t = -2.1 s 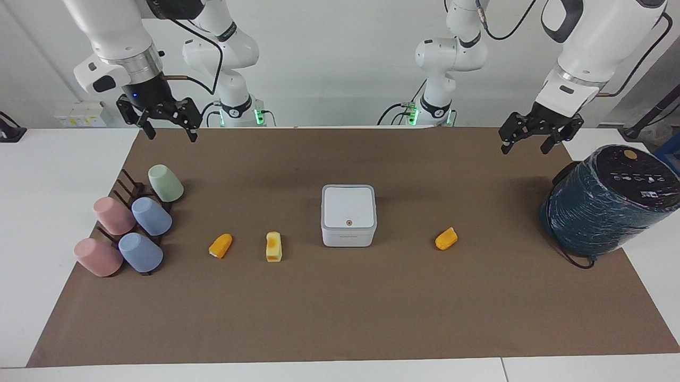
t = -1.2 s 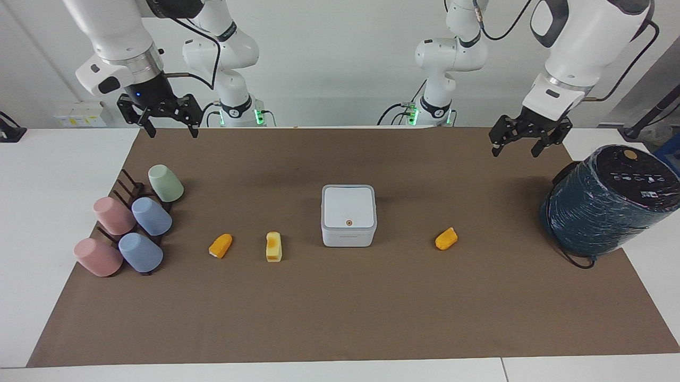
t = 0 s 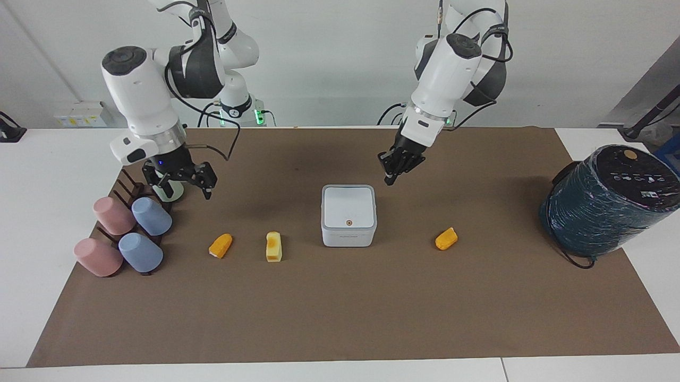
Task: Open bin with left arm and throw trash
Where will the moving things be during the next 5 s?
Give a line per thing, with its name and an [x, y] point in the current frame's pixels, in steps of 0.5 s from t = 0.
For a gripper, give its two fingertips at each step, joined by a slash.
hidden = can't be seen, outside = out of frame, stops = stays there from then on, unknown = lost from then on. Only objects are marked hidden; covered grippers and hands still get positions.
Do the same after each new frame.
orange scrap with white end: [220, 245] [220, 245] [220, 245] [220, 246] [219, 245] [221, 227] [245, 201] [293, 198] [329, 205] [342, 211] [347, 206]
robot's left gripper: [389, 183]/[390, 183] [370, 199]/[370, 199] [367, 207]/[367, 207] [355, 216]/[355, 216] [344, 217]/[344, 217] [344, 215]/[344, 215] [392, 207]/[393, 207] [436, 210]/[437, 210] [453, 222]/[477, 219] [449, 229]/[474, 228] [440, 234]/[467, 233]
robot's right gripper: [172, 194]/[207, 196] [186, 234]/[218, 236] [197, 246]/[227, 249] [219, 246]/[232, 248] [215, 244]/[227, 245] [216, 226]/[228, 227] [241, 200]/[254, 200] [301, 195]/[314, 194] [324, 206]/[337, 205] [328, 203]/[351, 201] [301, 210]/[332, 210]

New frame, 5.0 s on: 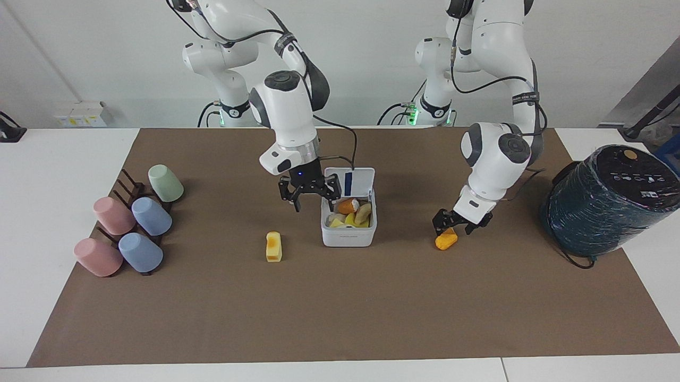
yellow scrap: [273, 246] [273, 246] [273, 246] [273, 248] [272, 249] [274, 245] [271, 229] [264, 209] [263, 207] [265, 207] [289, 207]
orange scrap with white end: [446, 239] [446, 239] [445, 240] [446, 240] [446, 236] [424, 222] [374, 204] [356, 199] [358, 204] [360, 217] [362, 220]
robot's left gripper: [440, 234]/[467, 233] [436, 240]/[463, 237] [431, 244]/[455, 239] [435, 245]/[453, 241] [435, 243]/[453, 239] [415, 225]/[434, 219] [356, 207]/[376, 202] [340, 204]/[367, 199] [337, 203]/[366, 197] [343, 205]/[372, 198] [435, 184]/[465, 178]
robot's right gripper: [301, 210]/[332, 210] [264, 229]/[296, 227] [247, 245]/[277, 243] [255, 254]/[281, 251] [270, 254]/[274, 253] [278, 247]/[280, 247] [271, 231]/[273, 231] [263, 208]/[265, 208] [263, 208]/[265, 208] [263, 208]/[265, 208] [282, 209]/[285, 209]

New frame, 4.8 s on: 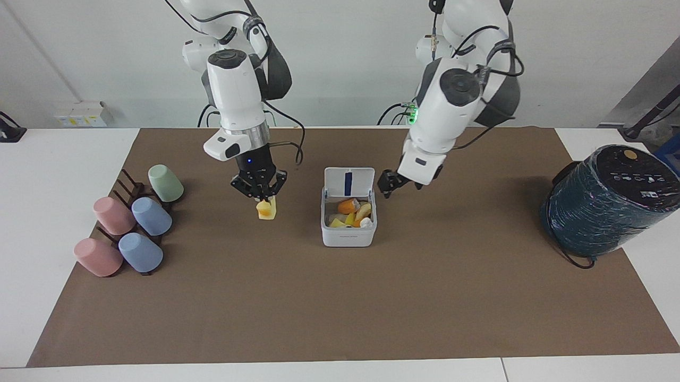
yellow scrap: [267, 207] [316, 207] [335, 202] [327, 201] [332, 205] [340, 210] stops
robot's left gripper: [388, 196]/[417, 187] [484, 170]/[515, 167] [511, 162]/[546, 162] [507, 170]/[543, 170] stops
robot's right gripper: [266, 208]/[268, 208] [313, 209]/[316, 209] [338, 205]/[346, 203] [323, 205]/[354, 198] [328, 202]/[360, 194] [333, 201]/[365, 193] [319, 205]/[352, 199] [266, 191]/[302, 190] [193, 167]/[231, 170] [146, 143]/[184, 147] [142, 140]/[179, 145]

